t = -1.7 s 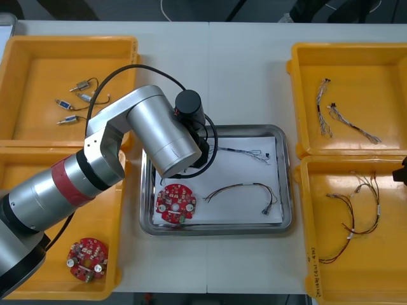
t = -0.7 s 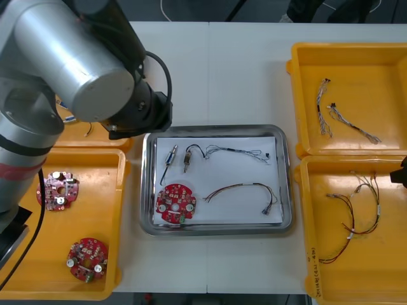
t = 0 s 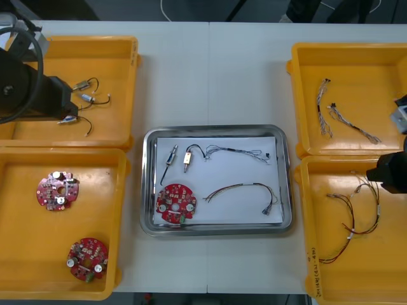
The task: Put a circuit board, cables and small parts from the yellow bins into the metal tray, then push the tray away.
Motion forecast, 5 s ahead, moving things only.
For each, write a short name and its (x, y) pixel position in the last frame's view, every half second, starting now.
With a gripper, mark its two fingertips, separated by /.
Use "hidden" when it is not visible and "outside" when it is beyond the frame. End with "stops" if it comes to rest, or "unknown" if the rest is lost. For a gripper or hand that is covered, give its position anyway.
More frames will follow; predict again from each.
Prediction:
robot's left gripper: (75, 113)/(51, 114) (41, 137)/(16, 140) (35, 161)/(10, 165) (35, 166)/(9, 169) stops
robot's right gripper: (368, 176)/(391, 172) (320, 170)/(339, 160) (269, 193)/(281, 175) (248, 211)/(252, 187) (233, 233)/(232, 208) (222, 240)/(222, 216) (218, 247)/(217, 225) (218, 246)/(216, 223) (218, 244)/(217, 222) (218, 241)/(217, 219) (219, 238)/(217, 216)

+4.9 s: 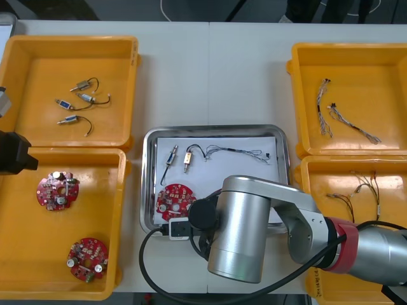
metal tray: (216, 180) (214, 173) (212, 165) (210, 157) (212, 143) (214, 130) (215, 116) (213, 101) (213, 88) (211, 80) (212, 71)
round red circuit board: (176, 203) (174, 197) (172, 190) (171, 181) (173, 166) (176, 150) (178, 135) (176, 120) (176, 108) (175, 100) (176, 90)
small solenoid with straight wire: (170, 160) (168, 154) (165, 149) (164, 141) (168, 127) (172, 113) (175, 99) (174, 85) (174, 74) (170, 66) (171, 57)
small solenoid with curved wire: (190, 156) (188, 150) (186, 145) (185, 137) (188, 124) (192, 110) (194, 96) (193, 83) (192, 71) (189, 64) (190, 55)
grey and white cable: (237, 153) (234, 147) (232, 140) (230, 132) (233, 120) (236, 108) (237, 95) (236, 81) (234, 70) (230, 61) (231, 52)
red and black cable: (244, 194) (241, 187) (239, 179) (237, 171) (239, 157) (240, 144) (241, 130) (238, 115) (237, 102) (234, 93) hidden
robot's right gripper: (217, 239)/(216, 217) (220, 235)/(219, 219) (219, 228)/(218, 220) (214, 209)/(214, 202) (217, 196)/(217, 190) (219, 180)/(219, 174) (217, 162)/(217, 157) (215, 146)/(215, 141) (214, 133)/(215, 128) (212, 121)/(212, 116) (215, 111)/(215, 107)

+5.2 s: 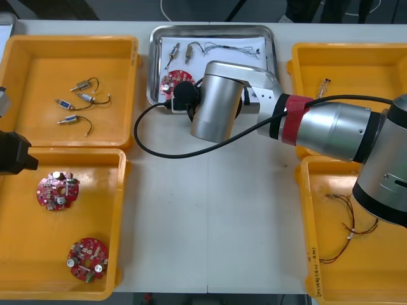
robot's right gripper: (215, 107)/(215, 103) (213, 101)/(213, 96) (217, 106)/(219, 88) (217, 109)/(221, 88) (224, 110)/(241, 95) (265, 113)/(286, 106) (343, 119)/(365, 121) (387, 142)/outside (393, 162)/outside (399, 172)/outside (402, 180)/outside

